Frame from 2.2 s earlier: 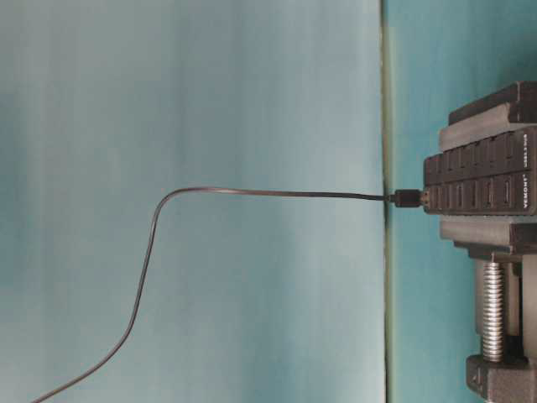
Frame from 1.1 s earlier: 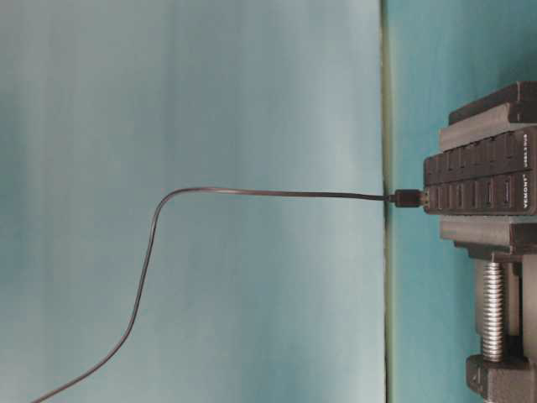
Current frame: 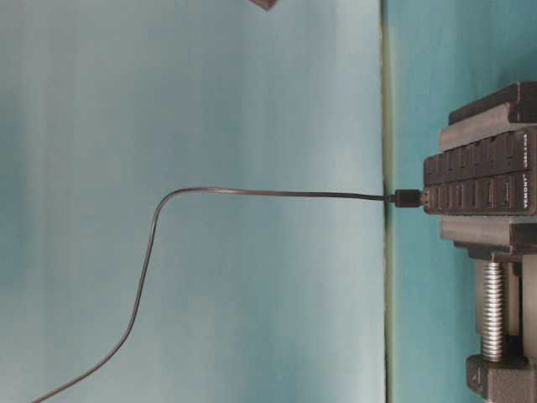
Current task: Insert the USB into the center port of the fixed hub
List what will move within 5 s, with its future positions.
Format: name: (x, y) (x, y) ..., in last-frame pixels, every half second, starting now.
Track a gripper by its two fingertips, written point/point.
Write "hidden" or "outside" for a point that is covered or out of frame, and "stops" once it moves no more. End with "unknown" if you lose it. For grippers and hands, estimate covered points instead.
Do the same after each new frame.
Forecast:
black robot gripper: (272, 5)/(269, 7) (304, 51)/(302, 52) (334, 94)/(332, 95) (363, 134)/(361, 136) (384, 159)/(381, 160) (387, 168)/(380, 168) (382, 174)/(369, 174) (401, 185)/(377, 184) (415, 206)/(394, 202) (407, 206)/(396, 202) (401, 205)/(398, 202)

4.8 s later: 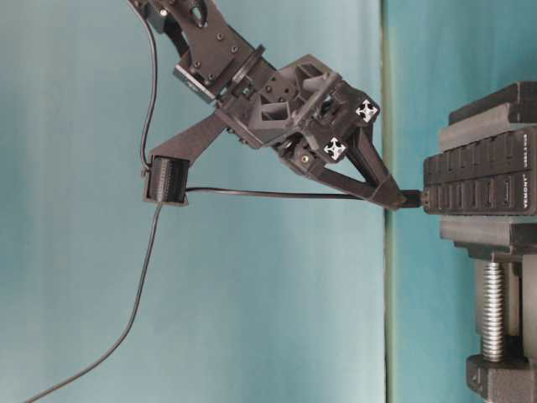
black USB plug: (409, 198) (408, 198) (380, 197) (373, 198) (376, 201) (380, 201) (393, 201) (422, 198) (431, 200) (437, 206) (437, 200)
black robot gripper: (401, 205)/(398, 202) (400, 205)/(397, 202) (371, 202)/(368, 200) (359, 205)/(357, 202) (361, 208)/(359, 205) (364, 209)/(362, 206) (378, 210)/(376, 206) (407, 206)/(404, 202) (415, 208)/(412, 205) (422, 213)/(419, 210) (423, 207)/(419, 204)

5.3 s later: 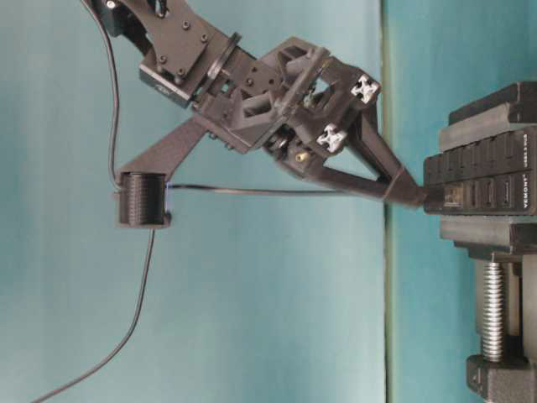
black robot gripper: (423, 203)/(420, 200) (426, 204)/(422, 201) (429, 205)/(426, 202) (432, 206)/(428, 202) (438, 205)/(434, 201) (440, 203)/(435, 201) (439, 204)/(435, 200) (457, 196)/(430, 194) (461, 195)/(429, 193) (464, 193)/(428, 192) (424, 171)/(390, 172)

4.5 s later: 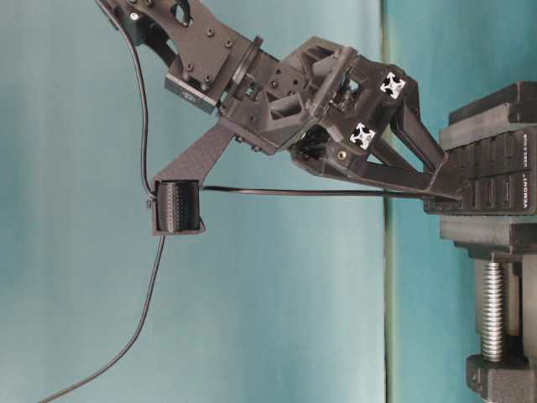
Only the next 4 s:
black robot gripper: (464, 193)/(428, 192) (424, 171)/(390, 172) (385, 144)/(355, 148) (358, 100)/(334, 109) (343, 75)/(321, 88) (331, 59)/(311, 75) (328, 39)/(309, 59) (333, 24)/(313, 46) (324, 13)/(305, 37)

